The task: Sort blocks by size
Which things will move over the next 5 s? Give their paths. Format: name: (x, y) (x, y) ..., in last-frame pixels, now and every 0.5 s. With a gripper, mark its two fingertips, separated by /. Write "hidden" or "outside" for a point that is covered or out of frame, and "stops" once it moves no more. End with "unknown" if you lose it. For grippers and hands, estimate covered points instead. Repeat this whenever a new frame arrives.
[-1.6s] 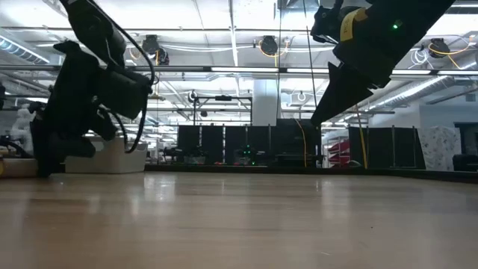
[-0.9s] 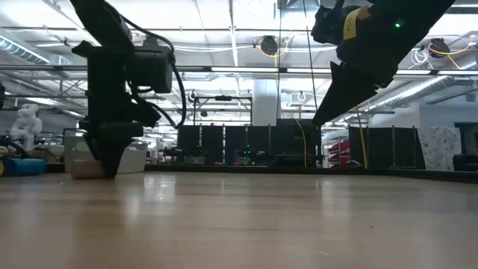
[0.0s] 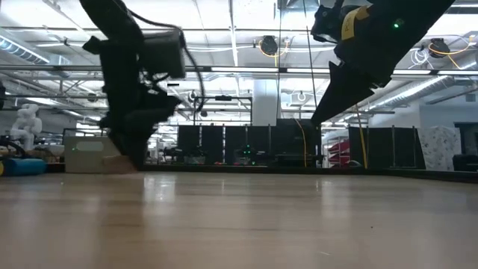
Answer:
tan wooden cylinder block: (120, 164) (192, 105) (250, 54) (255, 35) (260, 16) (266, 18) (380, 44) hidden hidden hidden hidden
robot's left gripper: (133, 169)/(138, 171) (221, 124)/(227, 119) (263, 36)/(267, 25) outside outside outside (266, 22)/outside (264, 30)/(274, 3) (263, 41)/(274, 18) (264, 33)/(275, 10) (258, 49)/(270, 30)
robot's right gripper: (313, 123)/(318, 120) (301, 110)/(309, 112) (266, 61)/(277, 70) (253, 7)/(265, 22) outside/(253, 14) (249, 12)/(255, 21) (350, 52)/(347, 62) outside outside outside outside

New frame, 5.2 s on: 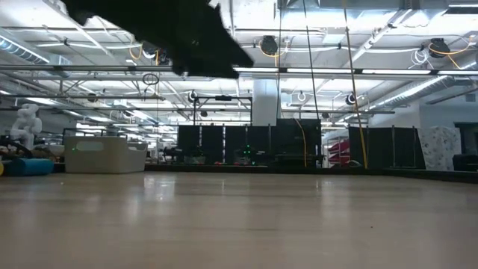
blue cylinder block: (28, 167) (37, 167) (59, 167) (80, 168) (101, 169) (131, 169) (138, 170) (143, 169) (160, 163) (185, 138) (184, 128)
robot's left gripper: (241, 73)/(253, 61) (225, 74)/(236, 65) (183, 89)/(191, 78) (83, 123)/(99, 132) (88, 136)/(106, 147) (119, 161)/(140, 164) (121, 176)/(137, 180) (135, 175)/(143, 178) (156, 173)/(161, 172) (186, 148)/(187, 140) (186, 139)/(185, 129)
robot's right gripper: outside (429, 46)/(416, 56) (294, 13)/(295, 23) (248, 41)/(255, 48) (234, 69)/(239, 74) (244, 81)/(248, 85) (245, 81)/(250, 86) (245, 81)/(250, 85) (251, 85)/(252, 86) (250, 101)/(246, 95) (231, 95)/(227, 83)

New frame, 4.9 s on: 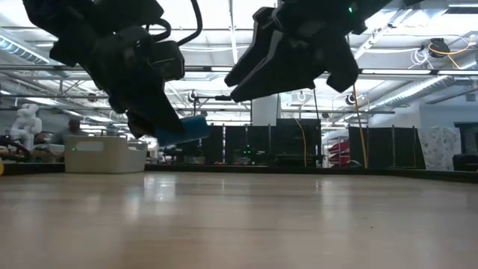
blue cylinder block: (182, 131) (190, 117) (193, 99) (195, 81) (198, 68) (196, 70) (213, 78) (299, 94) (392, 103) hidden hidden
robot's left gripper: (183, 143)/(182, 134) (193, 128)/(191, 118) (197, 116)/(192, 104) (198, 98)/(193, 81) (203, 82)/(197, 62) (202, 83)/(195, 62) (201, 81)/(186, 43) (200, 115)/(195, 80) (161, 139)/(163, 118) (150, 127)/(153, 111) (139, 134)/(144, 120)
robot's right gripper: (233, 97)/(228, 85) (217, 77)/(215, 65) (214, 73)/(212, 59) (219, 78)/(208, 59) (216, 76)/(205, 56) (211, 72)/(205, 62) (216, 72)/(210, 63) (297, 85)/(284, 82) (462, 67)/(429, 74) outside outside

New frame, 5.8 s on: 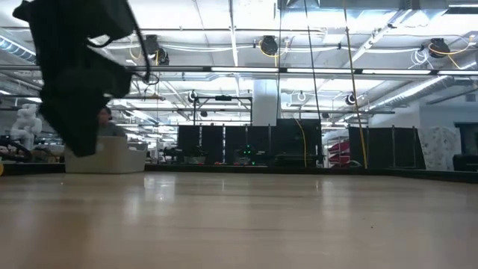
yellow cylinder block: (1, 169) hidden hidden hidden hidden hidden hidden hidden hidden (22, 165) (128, 146)
robot's left gripper: (85, 155)/(94, 153) (15, 153)/(33, 160) outside/(9, 170) outside (7, 147)/outside (10, 148)/outside (20, 153)/outside outside outside outside (116, 163)/(104, 165)
robot's right gripper: outside outside outside outside outside outside outside outside outside outside (418, 30)/(403, 28)

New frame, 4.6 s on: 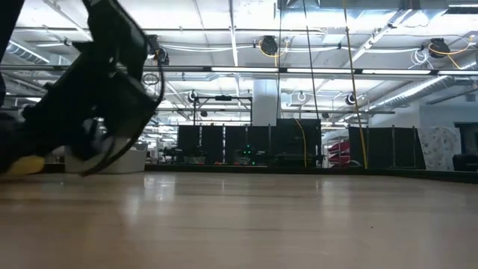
yellow cylinder block: (22, 165) (166, 139) (253, 56) (275, 9) (280, 8) hidden hidden hidden hidden hidden hidden
robot's left gripper: (19, 163)/outside (157, 153)/(153, 148) (262, 78)/(265, 47) (287, 21)/outside (287, 18)/outside (286, 6)/outside (255, 86)/(259, 60) (203, 100)/(203, 92) (182, 63)/(184, 35) (144, 63)/(147, 47) (136, 29)/(138, 10)
robot's right gripper: outside (390, 34)/(380, 31) (325, 23)/(319, 12) (282, 17)/(279, 0) (266, 8)/outside outside outside outside outside outside (456, 12)/(444, 21)

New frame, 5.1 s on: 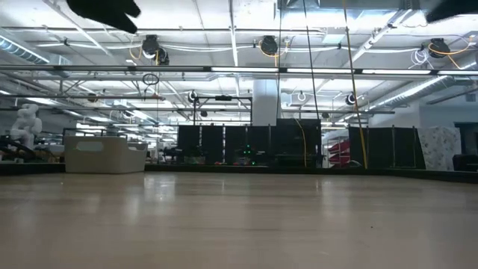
robot's left gripper: (138, 30)/(140, 14) (185, 24)/(185, 12) outside (181, 18)/(181, 13) (155, 35)/(154, 30) (134, 45)/(133, 40) (124, 62)/(122, 58) (123, 71)/(120, 67) (123, 75)/(120, 70) (125, 67)/(120, 61) (126, 81)/(121, 75)
robot's right gripper: (439, 12)/(430, 19) (327, 3)/(325, 6) outside outside (329, 22)/(329, 22) (357, 29)/(357, 29) (363, 46)/(363, 46) (369, 60)/(369, 60) (369, 75)/(369, 75) (369, 84)/(369, 84) (369, 83)/(369, 83)

